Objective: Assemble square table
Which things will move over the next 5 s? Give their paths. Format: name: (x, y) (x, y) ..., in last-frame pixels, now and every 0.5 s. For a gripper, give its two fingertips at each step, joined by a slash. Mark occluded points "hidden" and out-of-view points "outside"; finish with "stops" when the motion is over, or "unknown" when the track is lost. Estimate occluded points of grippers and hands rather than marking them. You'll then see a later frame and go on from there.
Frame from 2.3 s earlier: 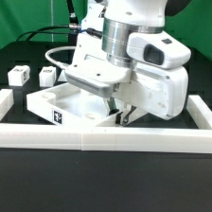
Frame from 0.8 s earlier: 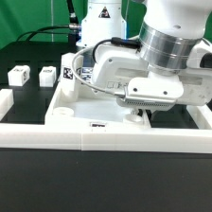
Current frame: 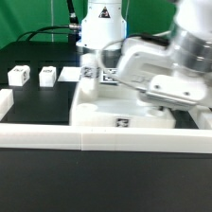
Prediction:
white square tabletop: (122, 106) (132, 109) (138, 112) stops
white table leg: (89, 76) (101, 78) (111, 81) stops
white table leg: (147, 80) (158, 82) (168, 84) stops
gripper: (170, 116)/(166, 115) (185, 118)/(181, 116) (184, 116)/(175, 113) (194, 86)/(159, 70) (185, 71)/(149, 54) (177, 62)/(139, 42) (107, 26)/(76, 2) (88, 25)/(67, 1) (54, 13)/outside (33, 29)/(46, 13) (30, 28)/(50, 15)

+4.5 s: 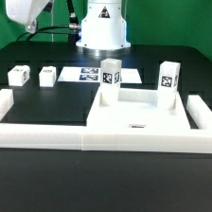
white table leg: (48, 77) (48, 77) (48, 77) (48, 77) (48, 77) (48, 77) (48, 77) (48, 77) (49, 76) (53, 76) (54, 70)
gripper: (33, 29)/(46, 13) (30, 28)/(50, 15) (23, 38)/(55, 36) (33, 44)/(66, 45) (39, 57)/(69, 57) (42, 63)/(71, 61) (32, 69)/(61, 66) (38, 72)/(65, 68) (39, 75)/(66, 71) (46, 74)/(59, 72) (47, 74)/(59, 72)

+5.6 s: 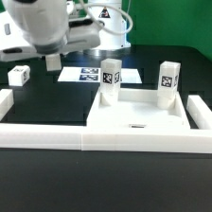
white table leg: (53, 61) (62, 50) (76, 50) (67, 56) (85, 56) (138, 55) (156, 59) (186, 71) (182, 75) (174, 89) (177, 93)
gripper: (47, 54)/(60, 52) (52, 47)/(66, 44) (65, 41)/(83, 41) (56, 45)/(75, 45) (84, 43)/(102, 43) (137, 42)/(157, 41) (143, 41)/(163, 40) (174, 59)/(193, 57) (168, 64)/(186, 63) (162, 77)/(179, 76) (166, 83)/(184, 82)

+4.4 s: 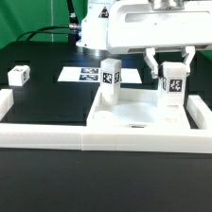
white square tabletop: (138, 112) (139, 112) (143, 112) (155, 114) stops
white table leg: (174, 88) (177, 91) (180, 101) (194, 104) (196, 105) stops
white table leg: (111, 81) (111, 81) (112, 81) (119, 83) stops
white table leg: (168, 84) (168, 84) (170, 84) (178, 85) stops
gripper: (162, 77)/(179, 76) (165, 79)/(183, 78) (166, 88)/(183, 87) (182, 92)/(200, 90) (171, 93)/(210, 90) (170, 93)/(210, 90) (170, 93)/(210, 90) (176, 83)/outside (180, 84)/outside (164, 90)/(207, 89) (174, 96)/outside

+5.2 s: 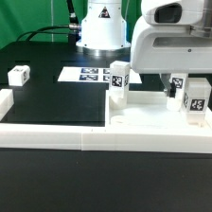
gripper: (178, 96)/outside (188, 94)/(207, 98) (191, 93)/(206, 98) (194, 93)/(204, 99) (197, 94)/(200, 100) (185, 95)/(209, 103) (179, 95)/outside (179, 97)/(208, 98) (183, 96)/(198, 99) (195, 94)/(197, 99) (187, 95)/outside

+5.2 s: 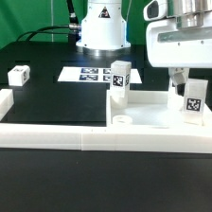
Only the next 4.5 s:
gripper: (184, 95)/outside (168, 98)/(210, 98) (182, 98)/(197, 98) (200, 96)/(200, 96) (184, 96)/(196, 97) (171, 91)/outside (178, 86)/outside (185, 87)/outside (180, 90)/outside (177, 98)/(209, 87)

